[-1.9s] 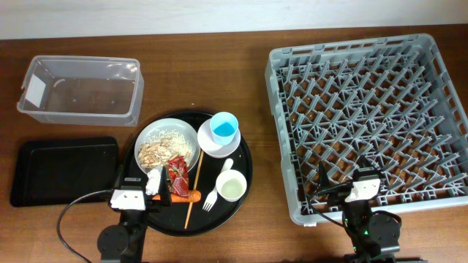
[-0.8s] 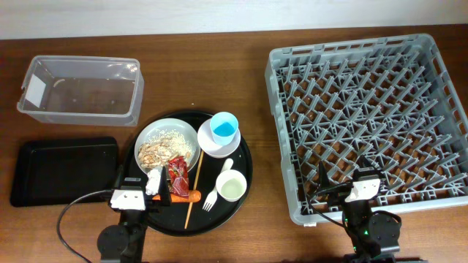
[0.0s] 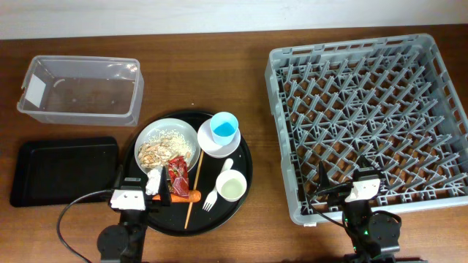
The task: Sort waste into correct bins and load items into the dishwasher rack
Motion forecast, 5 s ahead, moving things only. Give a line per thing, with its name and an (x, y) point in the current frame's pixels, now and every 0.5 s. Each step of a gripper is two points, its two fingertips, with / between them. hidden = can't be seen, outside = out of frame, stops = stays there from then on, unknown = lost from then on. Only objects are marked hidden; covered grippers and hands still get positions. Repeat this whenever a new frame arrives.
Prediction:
crumpled white napkin: (154, 181) (154, 181) hidden hidden (154, 181) (155, 181) (147, 176) (138, 166) (127, 120) hidden (115, 108)
robot's left gripper: (122, 166)/(162, 167) (122, 171)/(162, 172) (119, 170)/(160, 172) (146, 177)/(180, 179) (134, 199)/(165, 183) (146, 195)/(156, 189) (150, 189)/(151, 188) (139, 154)/(139, 154) (102, 75)/(106, 73) (110, 90)/(131, 80) (155, 179)/(177, 171)

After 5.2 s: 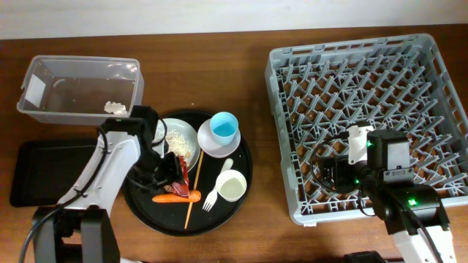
red wrapper: (178, 177) (178, 177) (180, 174) (167, 140) (131, 100) (115, 89) (120, 90) (121, 91) (121, 91) hidden (121, 91)
blue cup: (224, 128) (224, 128) (224, 128) (224, 128) (224, 128) (224, 128) (224, 128) (217, 120) (226, 106) (264, 107) (286, 123)
robot's left gripper: (164, 193)/(184, 185) (169, 196)/(183, 189) (178, 193)/(179, 192) (170, 173)/(170, 173) (104, 91)/(104, 91) (96, 97)/(119, 85) (194, 109)/(216, 107) (212, 126)/(212, 126) (217, 96)/(217, 96) (256, 101)/(256, 101) (280, 117)/(280, 117)
robot's right gripper: (320, 163)/(357, 157) (320, 163)/(357, 157) (320, 163)/(357, 157) (320, 163)/(357, 157) (320, 163)/(357, 157) (319, 163)/(357, 157) (320, 164)/(357, 158) (320, 164)/(357, 159) (321, 136)/(360, 130) (292, 142)/(305, 113) (293, 141)/(303, 111)

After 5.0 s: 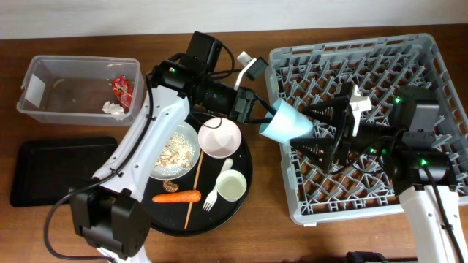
blue cup: (286, 123) (289, 120) (292, 115) (295, 117) (295, 115) (315, 121) (406, 119) (436, 156) (434, 157) (427, 162) (427, 162)
robot's left gripper: (280, 117)/(280, 117) (281, 115)/(281, 115) (285, 111)/(285, 111) (288, 111)/(288, 111) (285, 109)/(289, 111) (203, 119)/(220, 120) (143, 124)/(162, 121) (143, 127)/(161, 123) (143, 127)/(161, 124) (149, 128)/(169, 124) (191, 153)/(211, 155)
robot's right gripper: (293, 141)/(303, 111) (293, 141)/(302, 113) (293, 139)/(302, 111) (294, 136)/(301, 113) (295, 135)/(301, 114) (317, 135)/(333, 131) (403, 130)/(426, 139) (433, 149)/(451, 163) (427, 146)/(456, 168) (408, 139)/(435, 164) (351, 127)/(387, 137)

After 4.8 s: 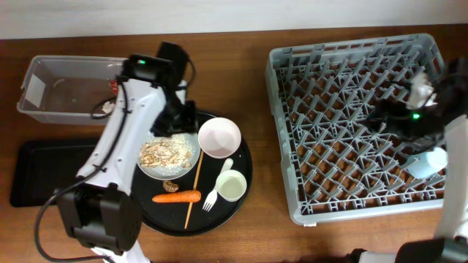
cream white cup: (231, 186) (231, 186) (231, 186) (229, 165) (227, 144) (274, 92) (279, 96) (278, 96) (276, 96) (342, 85) (405, 106)
robot's left gripper: (175, 136)/(195, 134) (203, 173)/(223, 177) (209, 175)/(228, 179) (219, 180)/(219, 180) (215, 141)/(215, 141) (258, 92)/(258, 92) (262, 95)/(262, 95) (263, 97)/(263, 97) (259, 97)/(264, 97) (199, 121)/(222, 119) (185, 119)/(210, 118)
robot's right gripper: (361, 124)/(397, 136) (352, 129)/(388, 138) (352, 129)/(388, 139) (352, 129)/(388, 139) (352, 127)/(389, 137) (320, 111)/(338, 103) (282, 121)/(288, 92) (283, 115)/(284, 91) (283, 112)/(284, 94) (334, 98)/(351, 96) (422, 109)/(442, 119)

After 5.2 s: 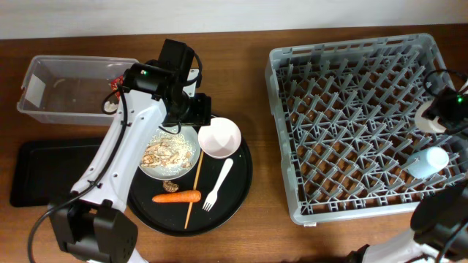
cream white cup: (431, 118) (427, 123) (419, 124) (415, 124) (415, 124) (415, 124) (415, 124) (415, 124) hidden hidden (415, 124)
pink bowl: (219, 137) (219, 137) (219, 137) (219, 137) (219, 137) (219, 137) (222, 136) (255, 117) (351, 66) (408, 65) (388, 68)
robot's left gripper: (185, 119)/(210, 118) (185, 120)/(209, 119) (183, 121)/(209, 120) (153, 129)/(181, 125) (87, 150)/(115, 133) stops
robot's right gripper: (426, 117)/(445, 128) (415, 108)/(448, 129) (399, 111)/(430, 133) (292, 106)/(325, 102) (230, 130)/(259, 119) (235, 138)/(253, 134) (236, 140)/(238, 139) (272, 103)/(272, 103) (397, 63)/(397, 63) (440, 63)/(440, 63) (386, 72)/(392, 71)

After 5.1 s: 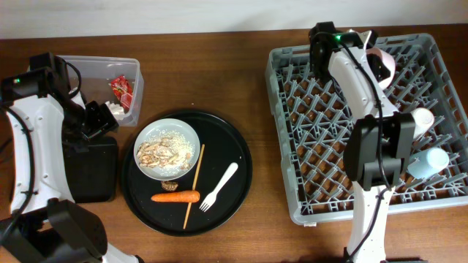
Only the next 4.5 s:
pink bowl: (380, 69) hidden hidden (341, 74) hidden (341, 74) stops
robot's left gripper: (90, 148)/(117, 131) (90, 148)/(117, 131) (90, 148)/(117, 131) (90, 148)/(117, 130) (121, 142)/(151, 131) (115, 142)/(146, 131) (115, 142)/(146, 132) (115, 142)/(146, 132) (112, 144)/(150, 131) (112, 144)/(150, 131)
robot's right gripper: (378, 77)/(387, 75) (361, 87)/(371, 86) (357, 89)/(367, 88) (377, 87)/(398, 92) (288, 120)/(312, 119) (211, 186)/(237, 183) (208, 191)/(232, 191) (218, 191)/(226, 191) (222, 192)/(223, 192) (227, 187)/(227, 187)

